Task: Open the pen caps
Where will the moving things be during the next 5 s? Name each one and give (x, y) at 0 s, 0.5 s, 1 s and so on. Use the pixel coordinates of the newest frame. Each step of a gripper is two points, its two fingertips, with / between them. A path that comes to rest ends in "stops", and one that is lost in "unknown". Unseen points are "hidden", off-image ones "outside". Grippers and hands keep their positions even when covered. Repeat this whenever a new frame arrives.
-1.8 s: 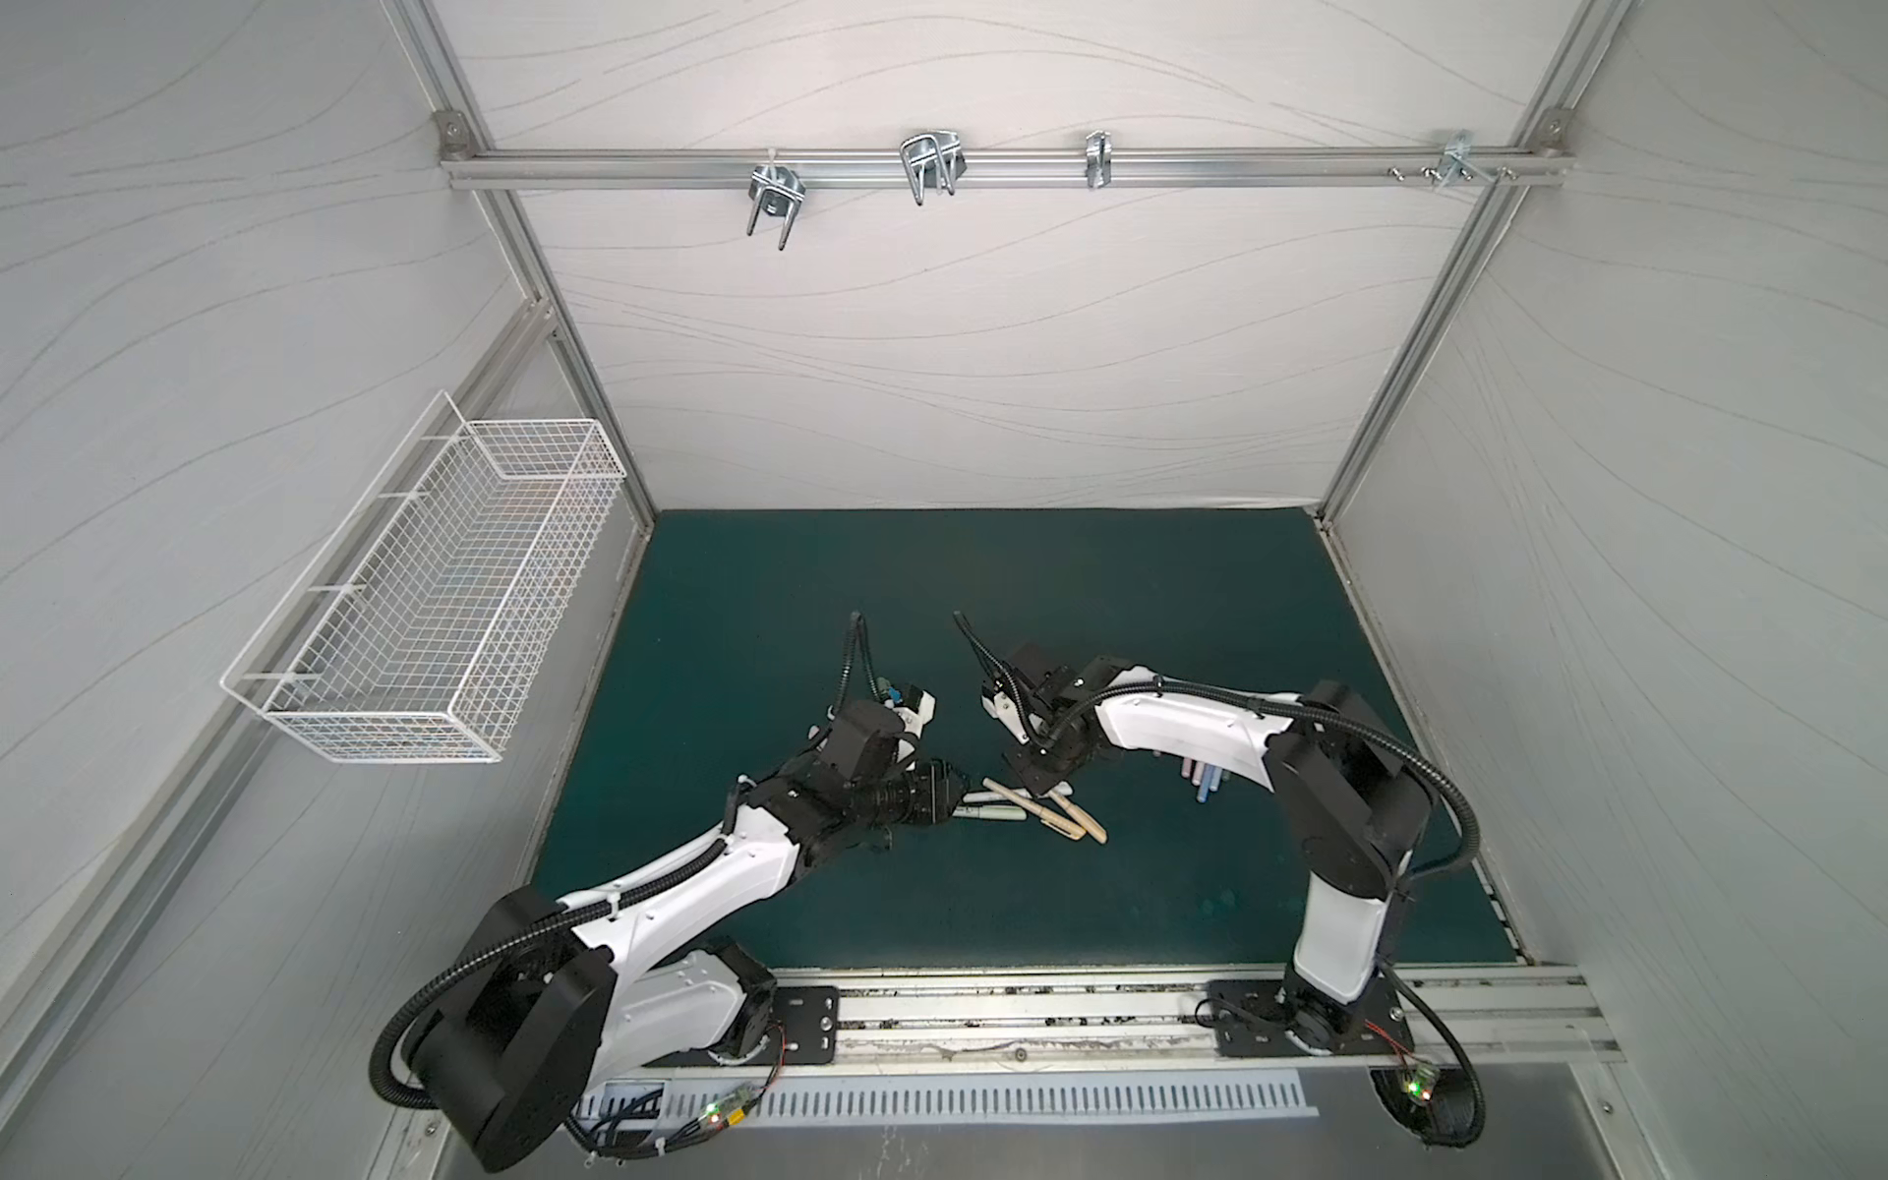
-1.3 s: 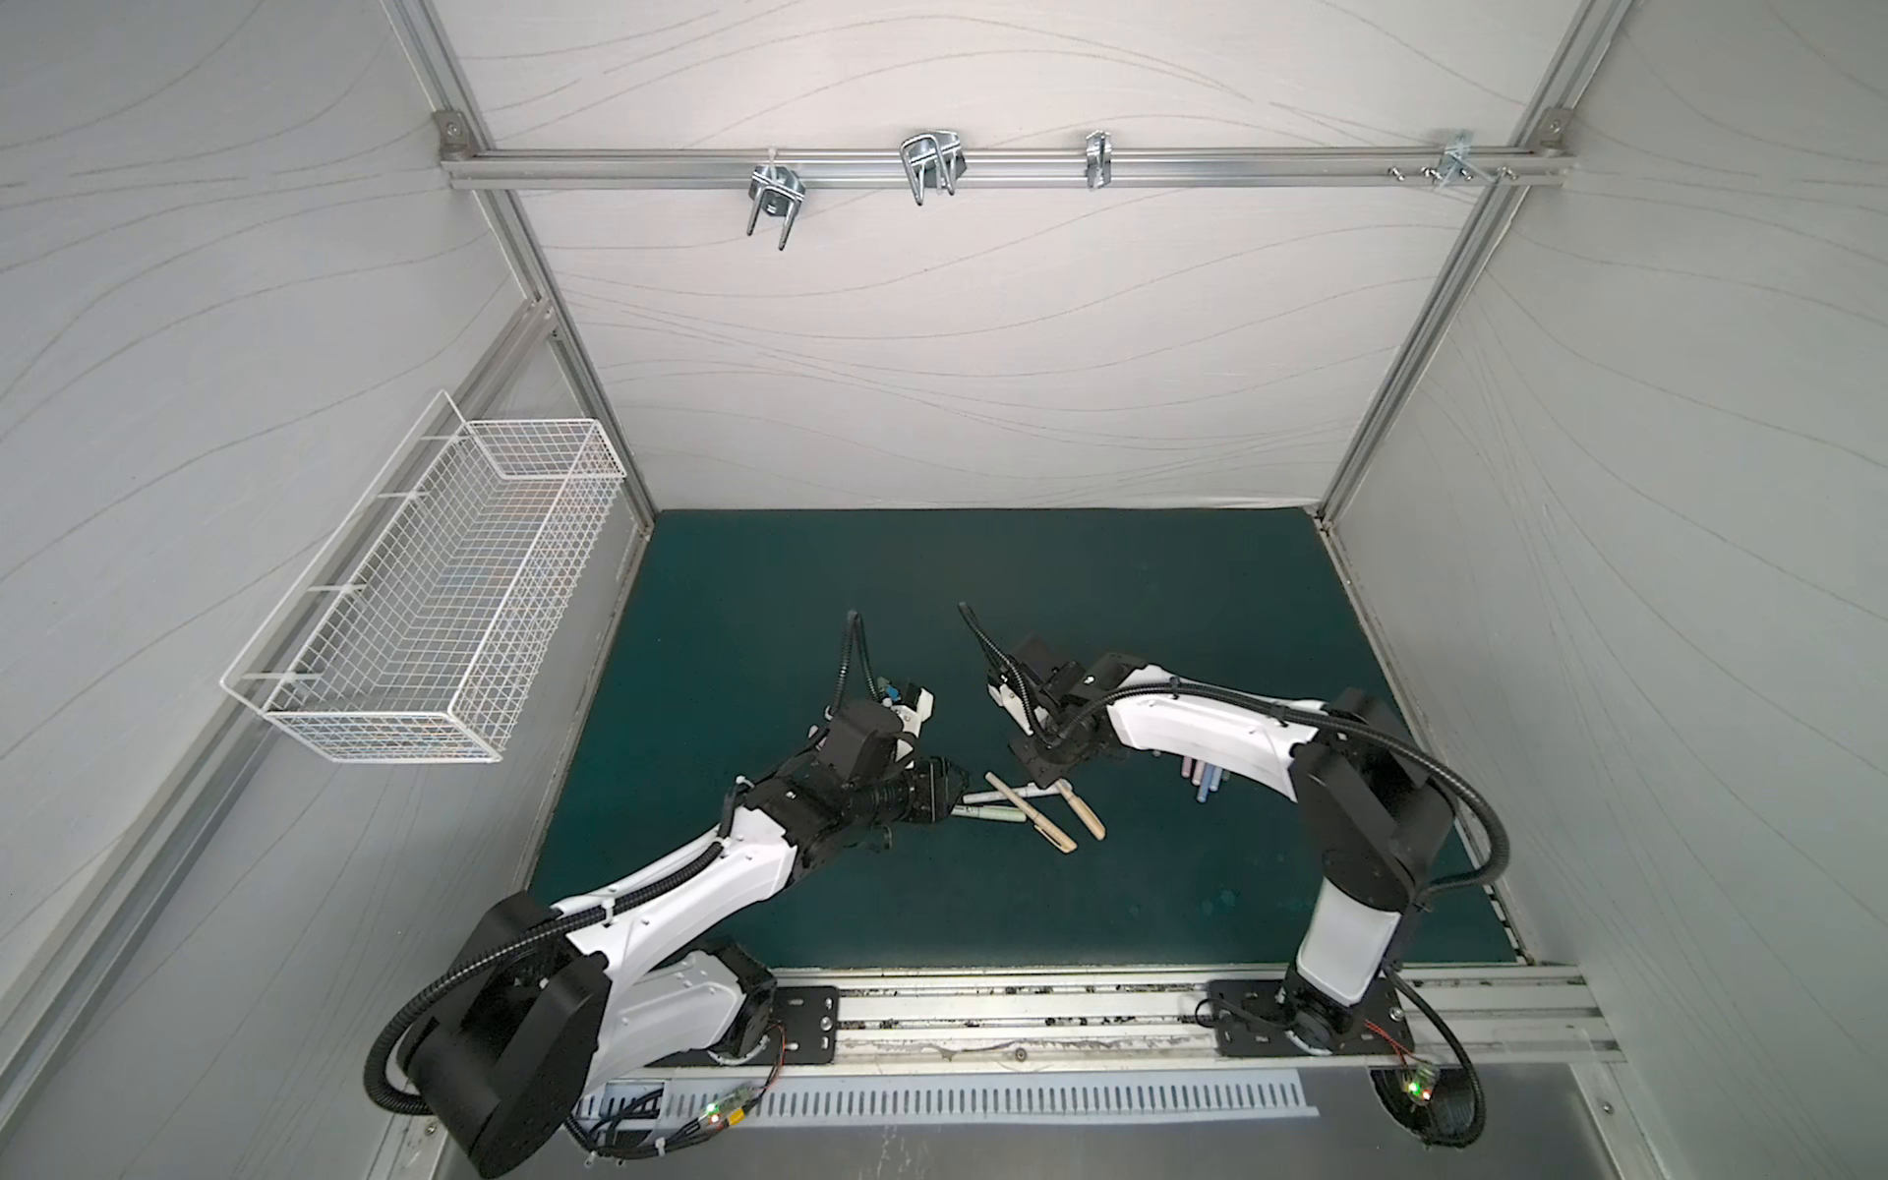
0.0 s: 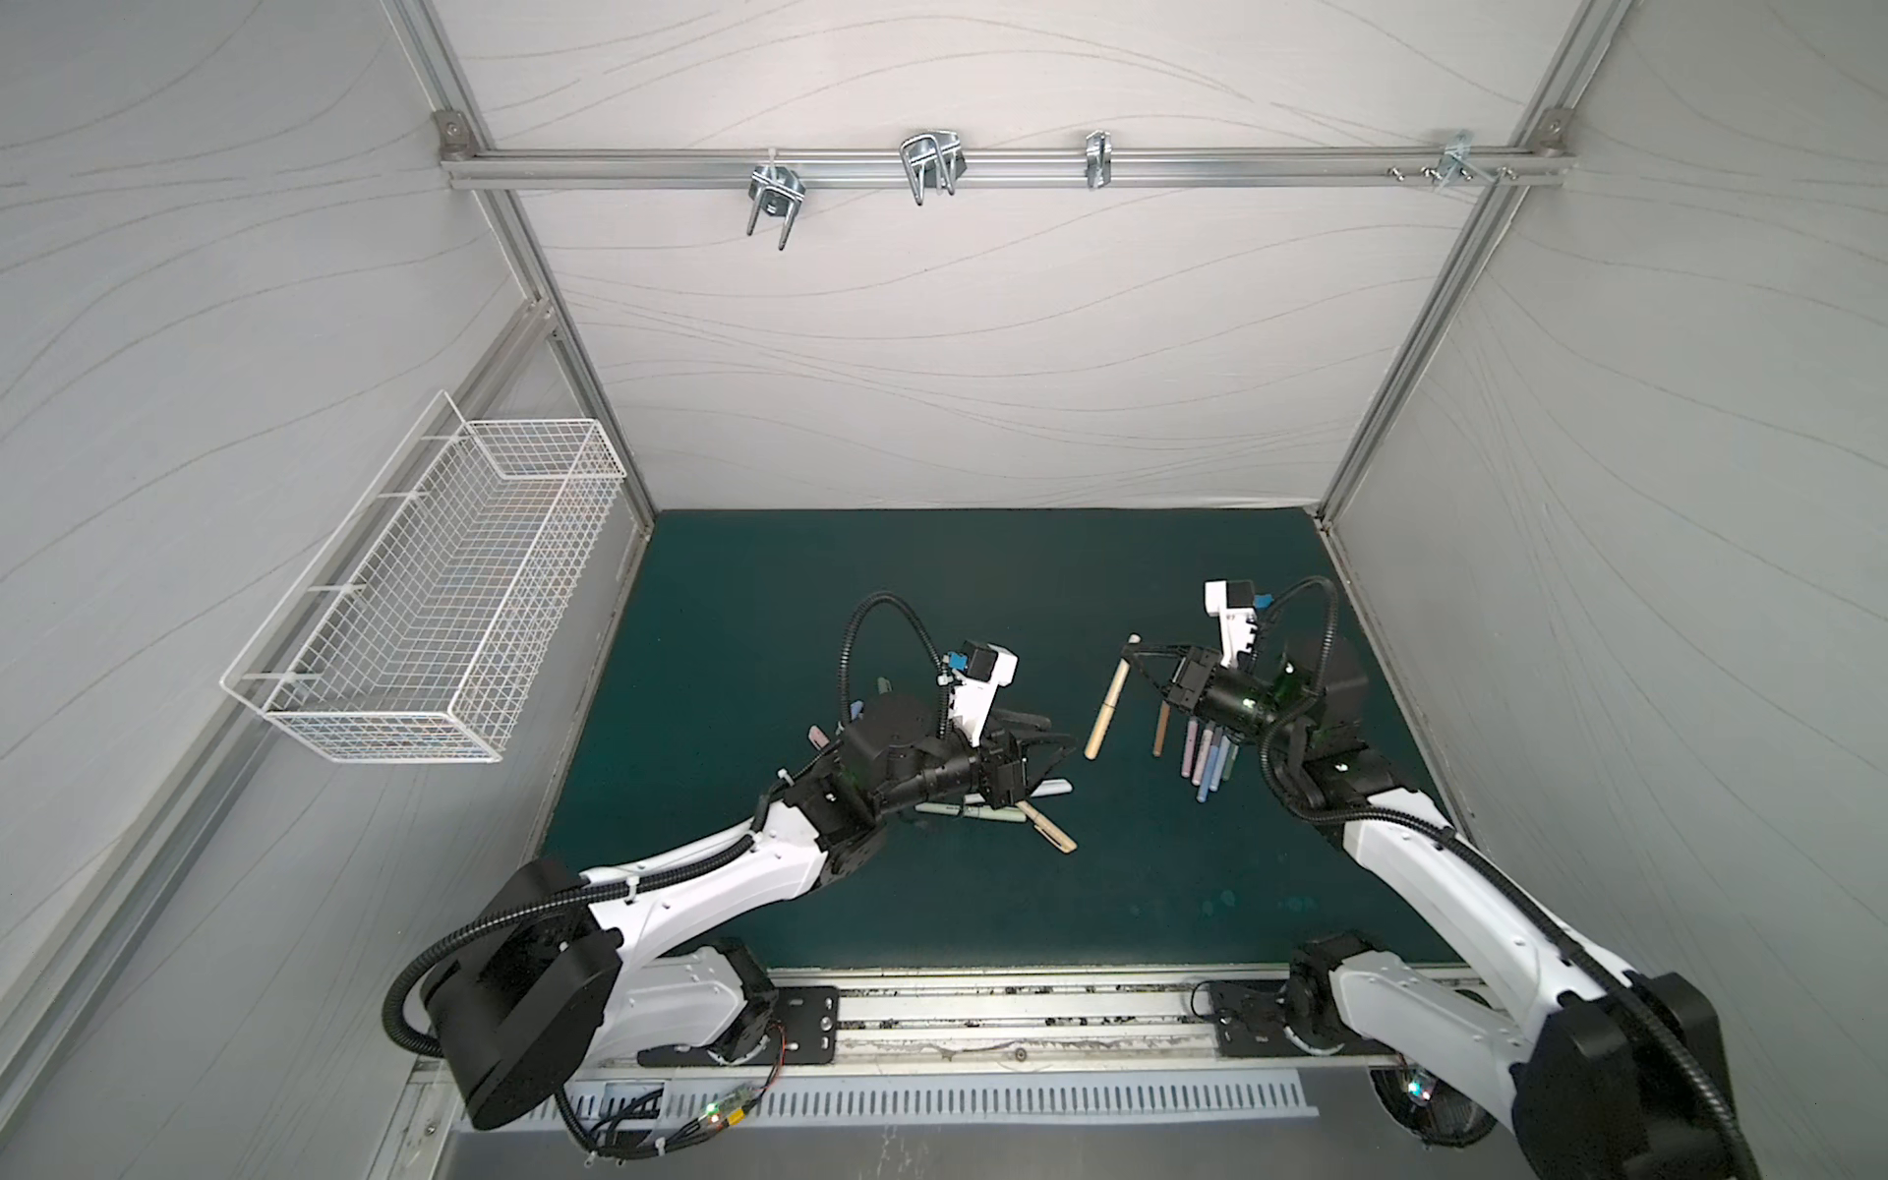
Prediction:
beige pen body: (1115, 684) (1093, 686) (1074, 687) (1050, 680) (1035, 677) (1037, 682) (1038, 687) (1041, 692) (1047, 699) stops
beige pen cap: (1097, 735) (1072, 731) (1053, 729) (1029, 721) (1012, 717) (1010, 719) (1012, 723) (1014, 724) (1019, 723) (1015, 715) (1011, 691)
left gripper: (1077, 735)/(1059, 770) (1068, 742)/(1054, 770) (1053, 743)/(1044, 764) (1029, 732)/(1017, 753) (1014, 725)/(1000, 744) (1013, 725)/(1001, 743) (1015, 729)/(1003, 746) (1016, 731)/(1004, 748) (1017, 732)/(1006, 748) (1010, 726)/(999, 752) (1005, 720)/(991, 761)
right gripper: (1127, 649)/(1133, 658) (1101, 655)/(1109, 663) (1080, 658)/(1089, 667) (1104, 634)/(1120, 670) (1100, 644)/(1115, 694) (1068, 679)/(1075, 722) (1056, 679)/(1064, 717) (1048, 686)/(1057, 713) (1045, 690)/(1054, 708) (1053, 699)/(1060, 715) (1056, 713)/(1061, 729)

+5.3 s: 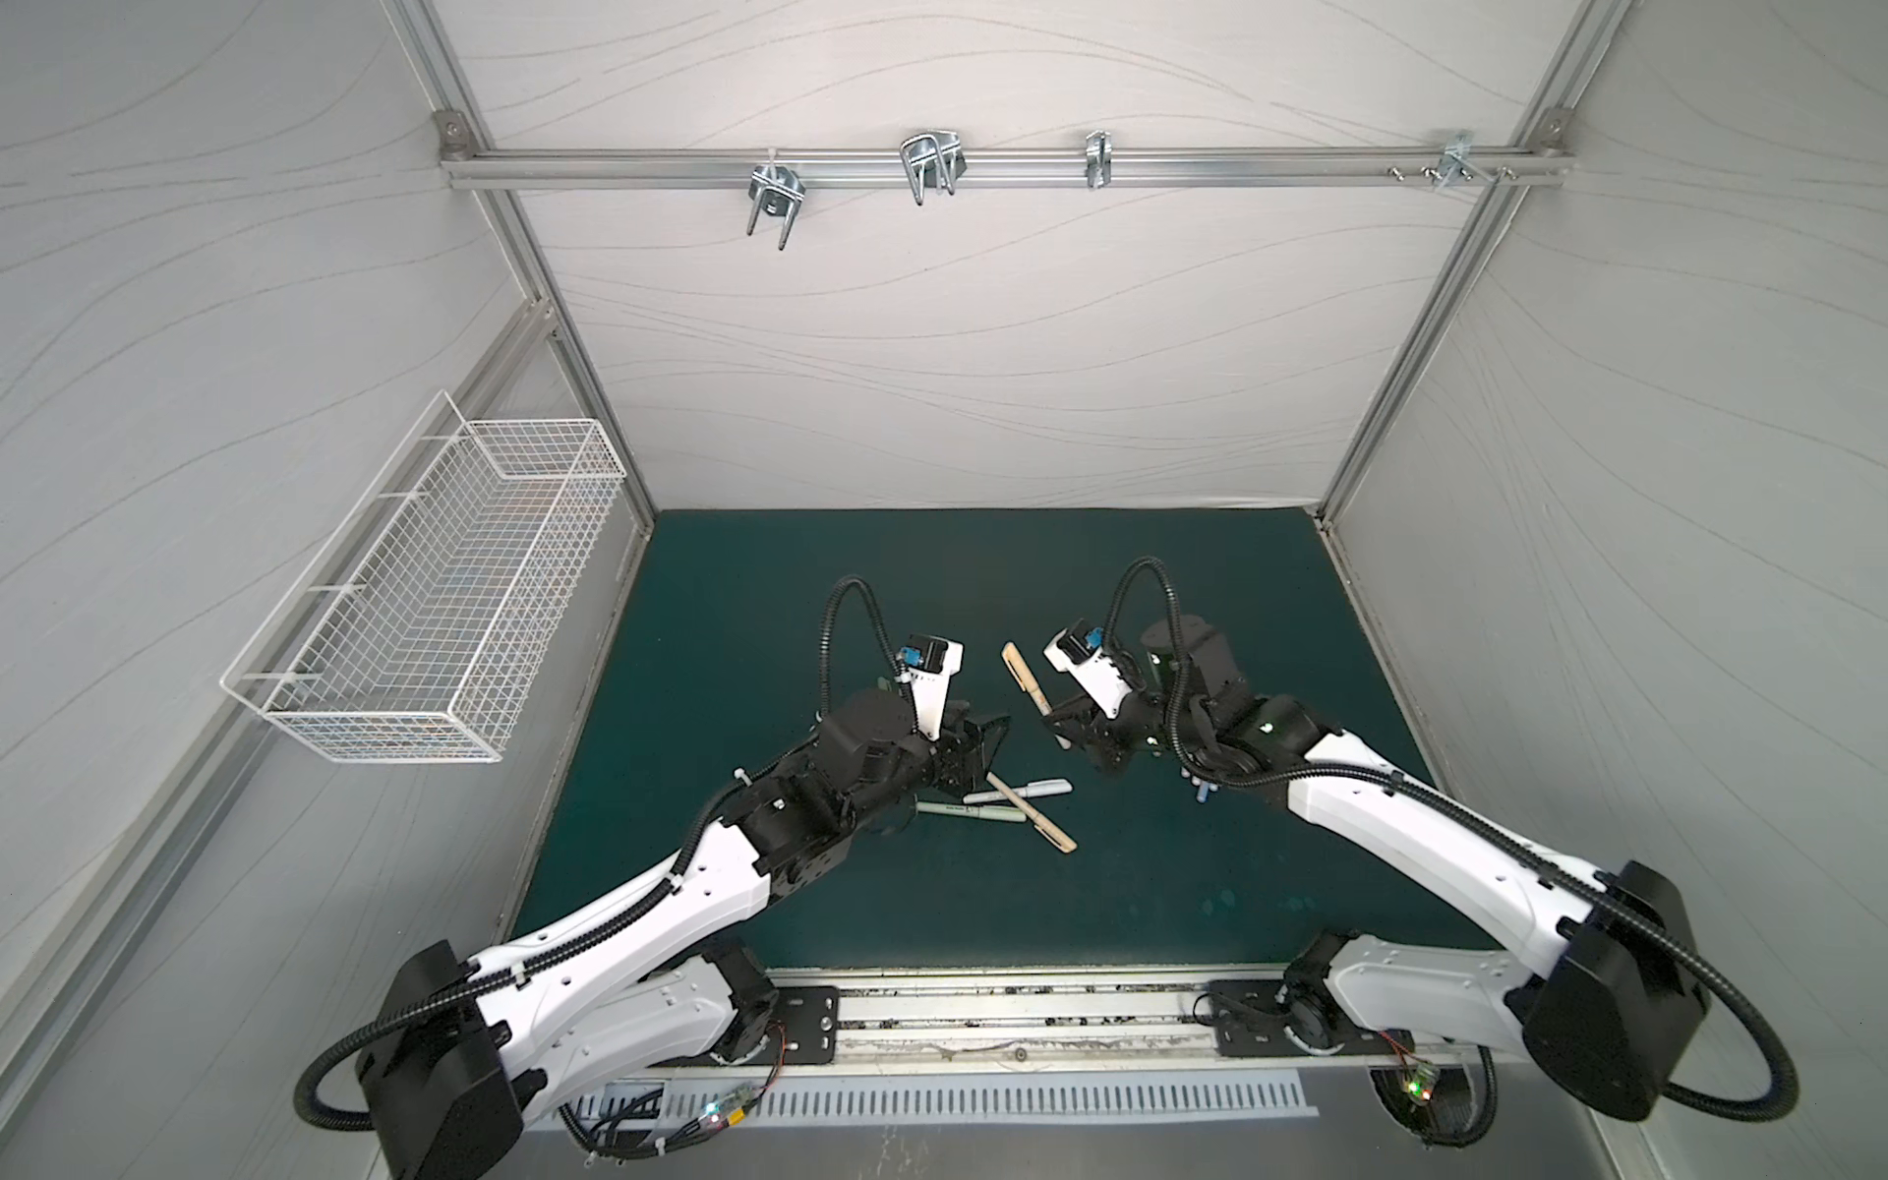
beige pen body: (1044, 708) (1041, 740) (1030, 743) (1017, 755) stops
beige pen cap: (1018, 667) (1024, 699) (1015, 702) (1001, 714) (1003, 714) (1006, 716) (1009, 717) (1007, 717) (999, 721) stops
right gripper: (1047, 720)/(1056, 735) (1044, 758)/(1047, 770) (1035, 764)/(1038, 776) (1020, 773)/(1023, 785) (1018, 776)/(1021, 788) (1019, 771)/(1022, 783) (1021, 767)/(1024, 779) (1019, 766)/(1023, 778) stops

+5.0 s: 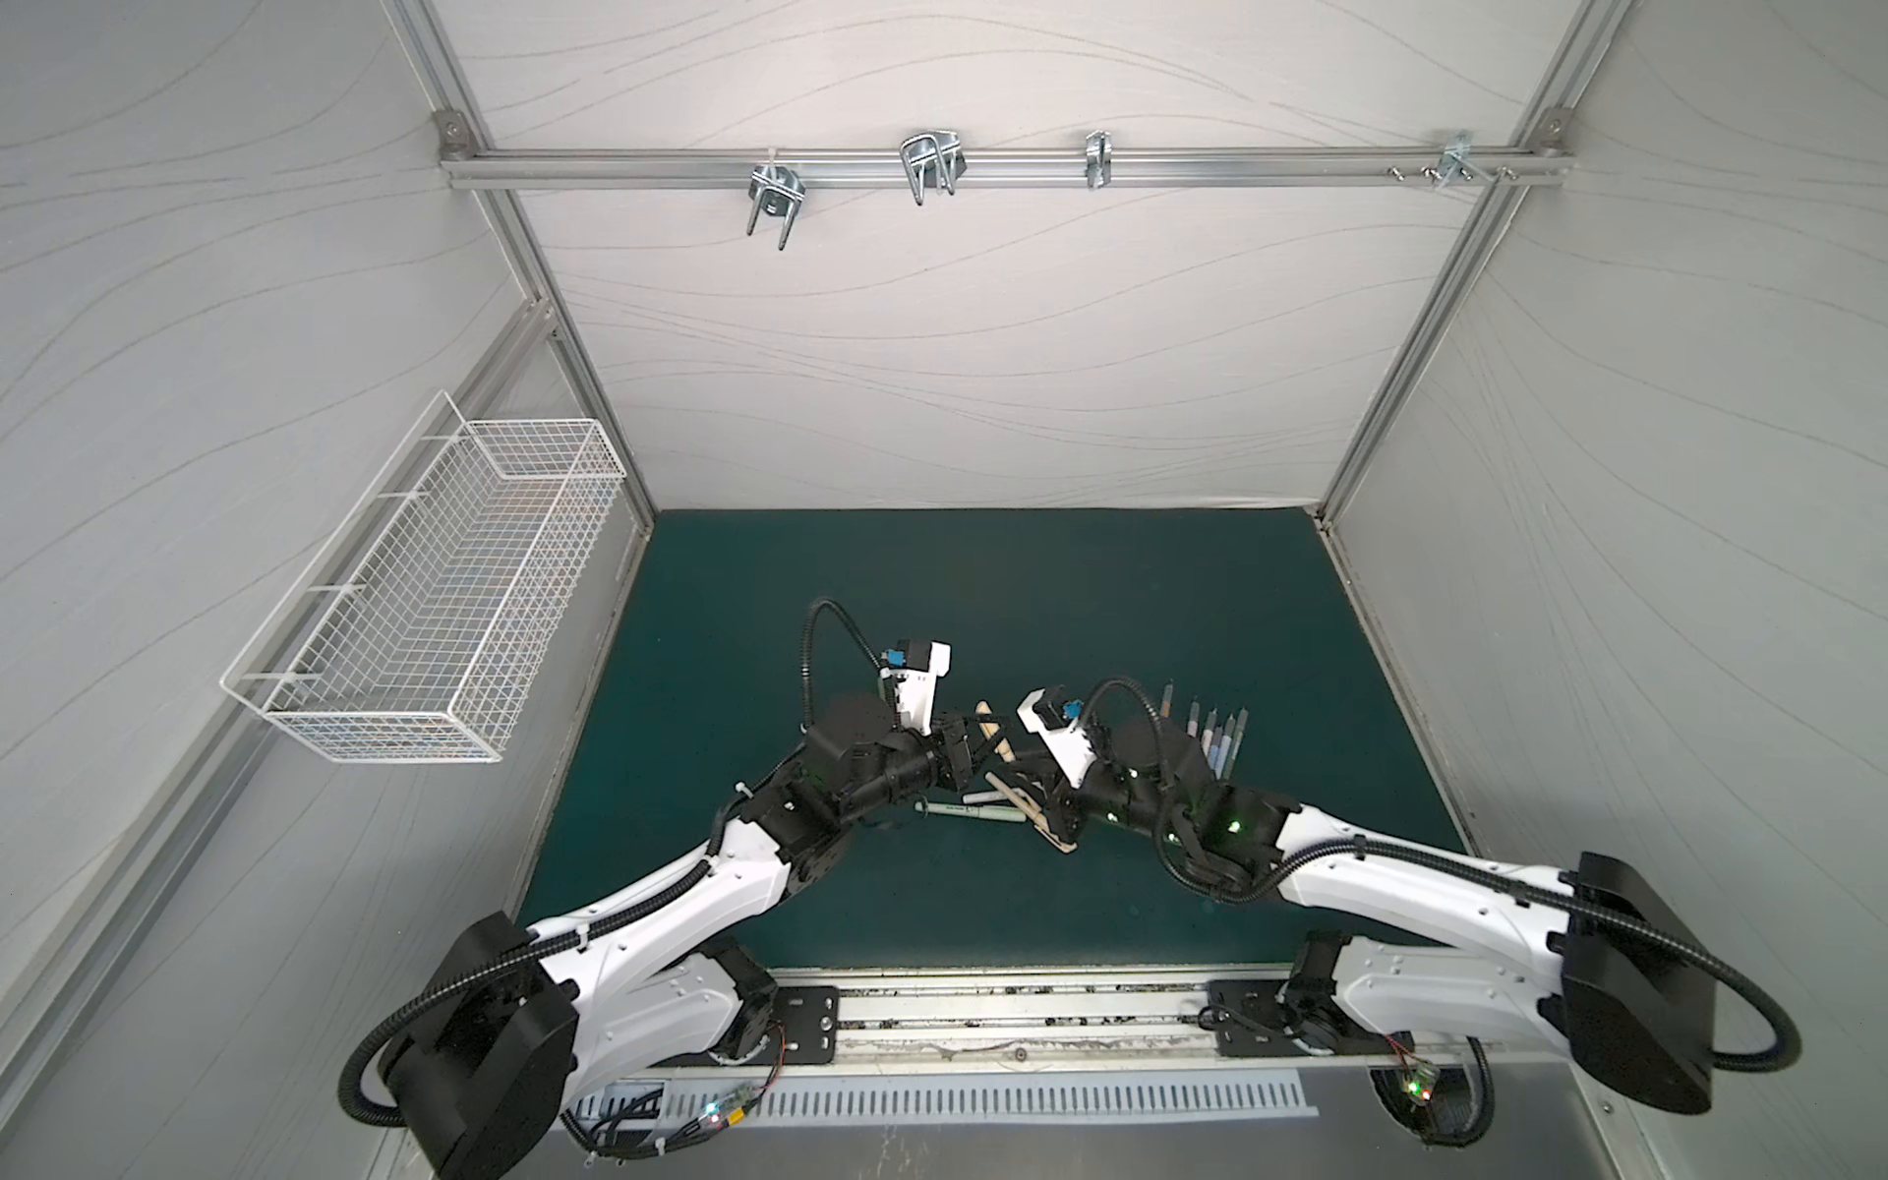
beige pen body: (1009, 758) (1006, 759) (1000, 760) (994, 761) (990, 761) (981, 761) (978, 760) (974, 759) (972, 758) (969, 758) (986, 771)
beige pen cap: (988, 723) (983, 723) (973, 725) (964, 726) (960, 729) (949, 730) (946, 732) (942, 732) (938, 732) (935, 734) (914, 721)
left gripper: (991, 717)/(982, 737) (985, 717)/(977, 737) (974, 717)/(967, 737) (964, 718)/(958, 738) (960, 723)/(954, 740) (949, 724)/(943, 741) (945, 725)/(939, 743) (940, 723)/(934, 743) (935, 724)/(930, 743) (932, 725)/(926, 743) (914, 713)/(908, 732)

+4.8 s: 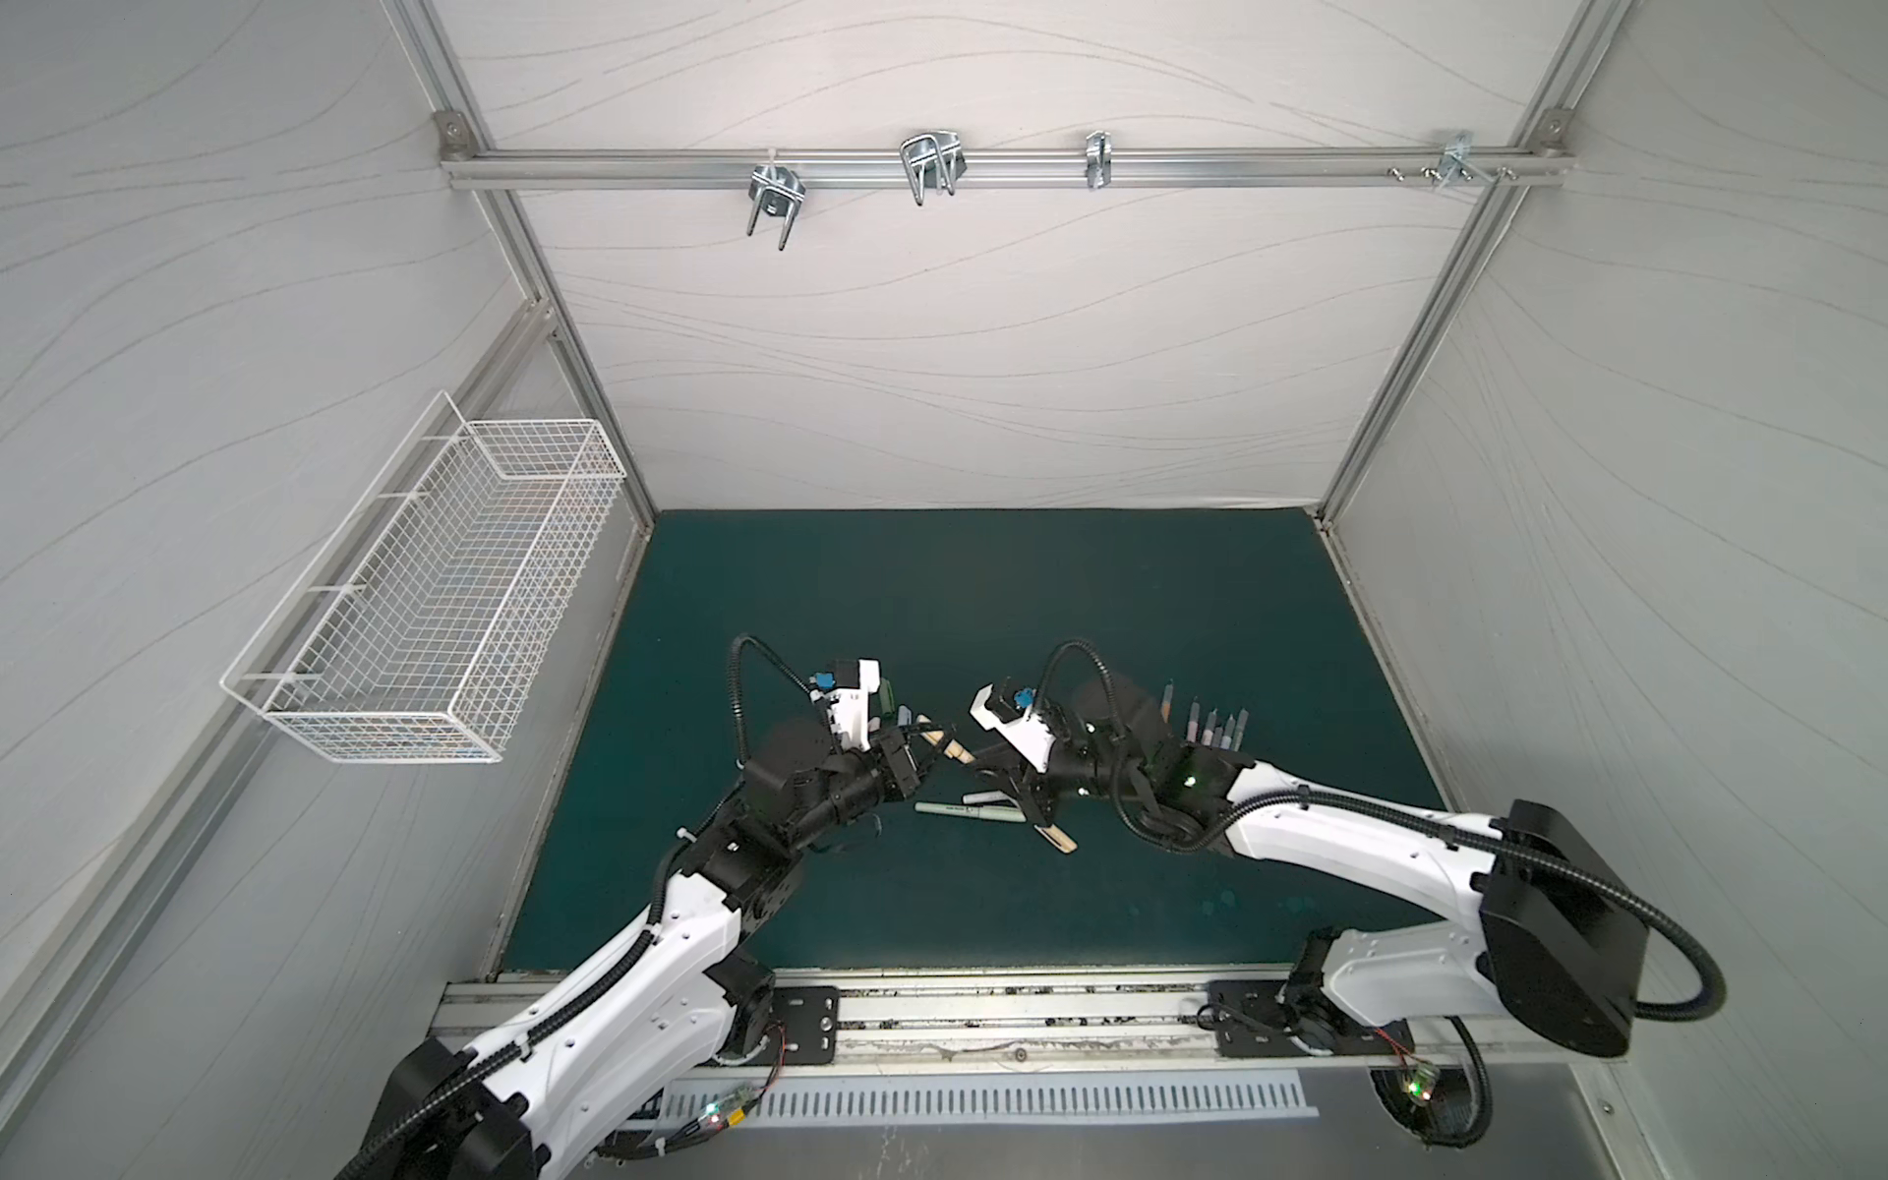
beige pen body: (968, 758) (1024, 796) (1053, 749) (1112, 735) (1127, 740) (1138, 743) stops
beige pen cap: (932, 735) (876, 693) hidden hidden hidden (823, 714) (823, 714) (823, 714) hidden hidden hidden
left gripper: (929, 726)/(923, 743) (882, 687)/(876, 708) (870, 702)/(873, 726) (850, 711)/(850, 735) (835, 709)/(829, 731) (826, 708)/(817, 729) (831, 708)/(817, 731) (832, 703)/(817, 732) (869, 702)/(857, 735) (916, 702)/(906, 739) (932, 724)/(923, 762)
right gripper: (979, 758)/(979, 773) (1015, 808)/(1021, 823) (1059, 755)/(1059, 770) (1112, 758)/(1124, 758) (1121, 753)/(1135, 751) (1129, 749)/(1144, 746) (1130, 749)/(1149, 746) (1135, 742)/(1160, 739) (1107, 752)/(1132, 758) (1071, 767)/(1095, 783) (1046, 778)/(1070, 798)

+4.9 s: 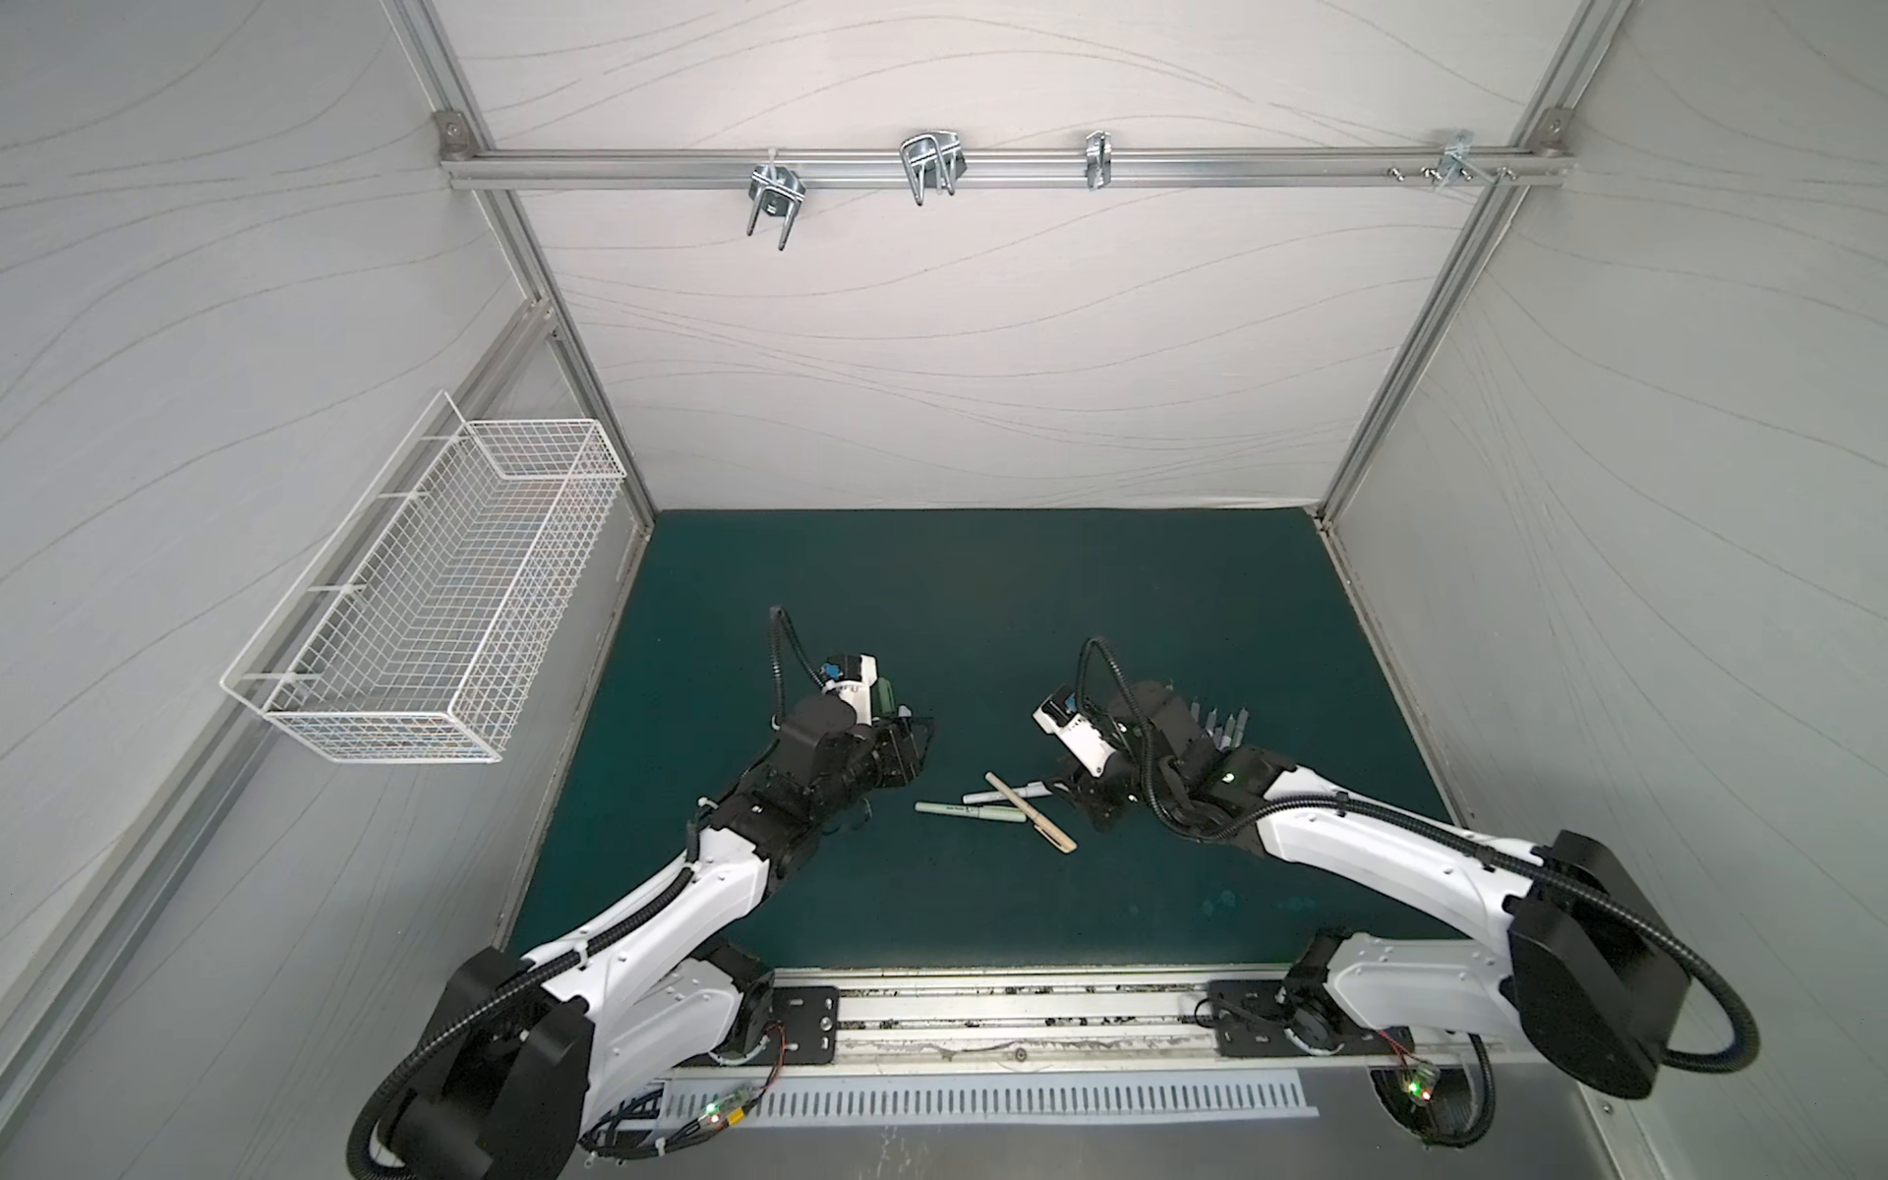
tan pen body: (1021, 805) (1021, 805) (1021, 805) (1029, 797) (1048, 765) (1063, 714) (1069, 686) (1105, 661) (1154, 629) (1156, 649) (1153, 673)
tan pen cap: (1056, 835) (1056, 835) (1056, 835) (1061, 828) (1068, 803) (1068, 766) (1062, 744) (1052, 749) hidden hidden hidden
left gripper: (932, 720)/(923, 758) (929, 740)/(920, 777) (926, 751)/(917, 786) (927, 743)/(917, 780) (960, 739)/(947, 776) (1036, 750)/(1020, 784) (1068, 751)/(1054, 781) (1054, 753)/(1042, 777) (1025, 729)/(1015, 753) (982, 707)/(969, 724) (957, 716)/(940, 730)
right gripper: (1053, 776)/(1077, 799) (1020, 789)/(1044, 794) (1000, 795)/(1020, 789) (1011, 786)/(1025, 781) (1035, 753)/(1049, 750) (1056, 695)/(1067, 702) (1068, 662)/(1077, 673) (1113, 633)/(1122, 644) (1170, 600)/(1179, 612) (1162, 622)/(1174, 630) (1126, 657)/(1144, 664)

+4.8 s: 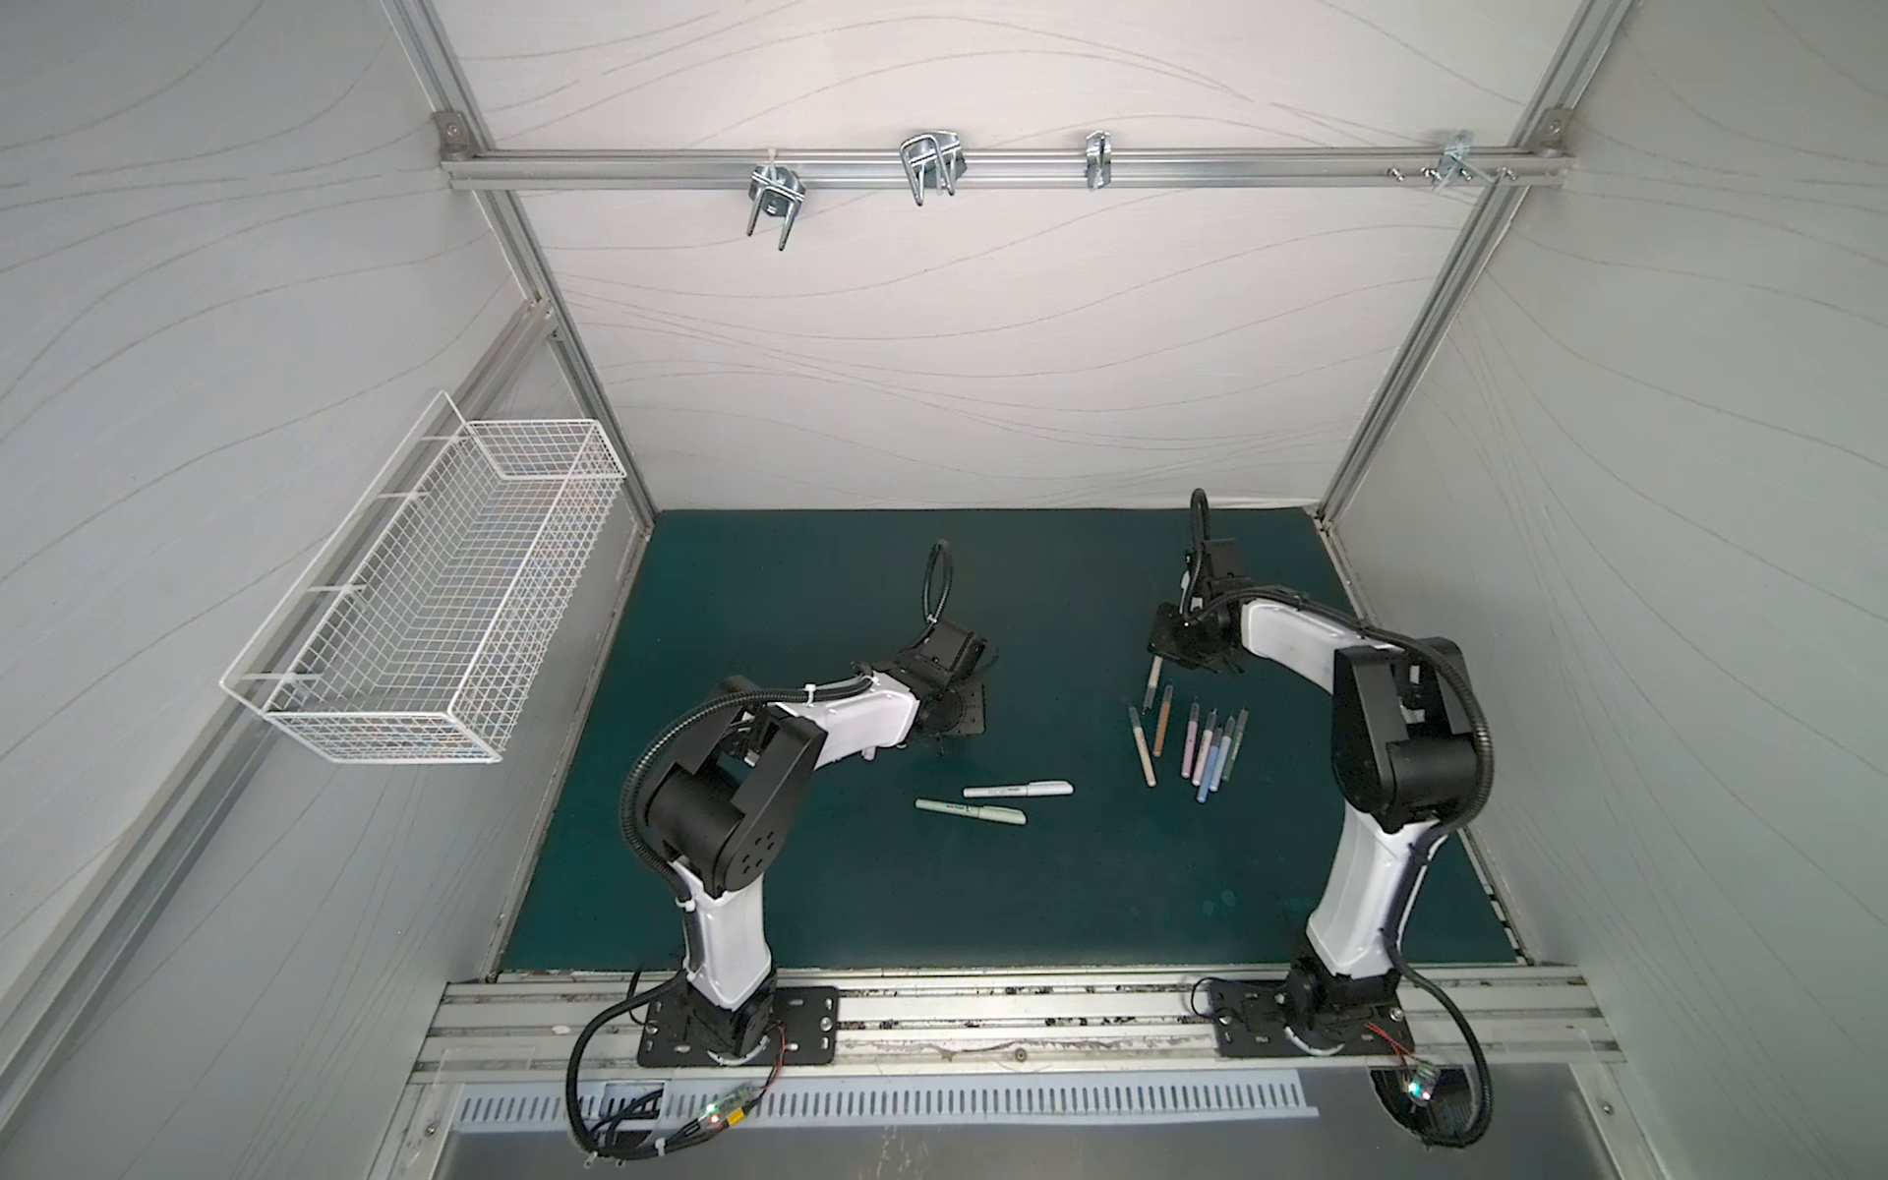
pale blue pen body: (1006, 794) (1006, 794) (1006, 794) (1006, 794) (1006, 791) (1006, 782) (1005, 764) (999, 763) (1003, 763) (1035, 771) (1066, 778)
pale blue pen cap: (1047, 788) (1047, 788) (1047, 788) hidden hidden hidden (966, 740) (962, 736) (959, 728) (946, 709) (934, 691)
left gripper: (959, 711)/(941, 720) (954, 722)/(938, 746) (944, 739)/(931, 775) (917, 779)/(909, 814) (917, 779)/(909, 814) (934, 763)/(924, 797) (966, 730)/(955, 762) (961, 724)/(950, 752) (955, 713)/(946, 733) (938, 692)/(929, 712) (920, 671)/(911, 690)
right gripper: (1151, 646)/(1165, 649) (1090, 672)/(1113, 687) (1041, 708)/(1066, 732) (1038, 779)/(1044, 808) (1038, 782)/(1041, 801) (1036, 778)/(1036, 795) (1031, 770)/(1025, 785) (1023, 769)/(1017, 784) (1025, 767)/(1019, 782) (1047, 769)/(1041, 784) (1068, 771)/(1062, 786)

